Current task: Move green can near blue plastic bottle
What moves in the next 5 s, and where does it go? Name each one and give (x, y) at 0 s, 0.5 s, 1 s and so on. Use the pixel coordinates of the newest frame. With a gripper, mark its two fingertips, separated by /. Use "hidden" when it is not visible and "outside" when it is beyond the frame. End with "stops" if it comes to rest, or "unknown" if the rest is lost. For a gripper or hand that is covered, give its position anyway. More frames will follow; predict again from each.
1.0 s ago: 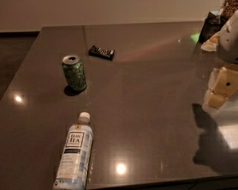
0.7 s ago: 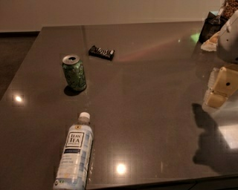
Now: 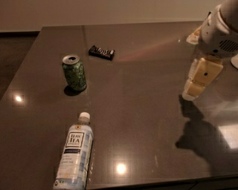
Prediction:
green soda can: (74, 73) (74, 73) (74, 73) (74, 73) (74, 73) (74, 73) (74, 73) (74, 73) (74, 74) (75, 75) (72, 79)
robot gripper: (187, 98)/(188, 40) (163, 89)/(168, 39) (141, 80)/(151, 37) (123, 77)/(135, 39) (104, 77)/(116, 40) (87, 79)/(97, 42) (77, 81)/(86, 46) (71, 83)/(78, 51) (67, 79)/(72, 62) (69, 80)/(73, 63) (66, 85)/(70, 66)

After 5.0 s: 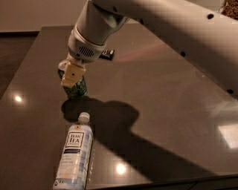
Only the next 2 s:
green soda can: (72, 79) (62, 88) (54, 96) (53, 102) (55, 108)
robot gripper: (66, 85)/(70, 66) (56, 95)/(61, 74) (48, 103)/(53, 81) (47, 111)/(52, 88) (50, 117)/(54, 94)

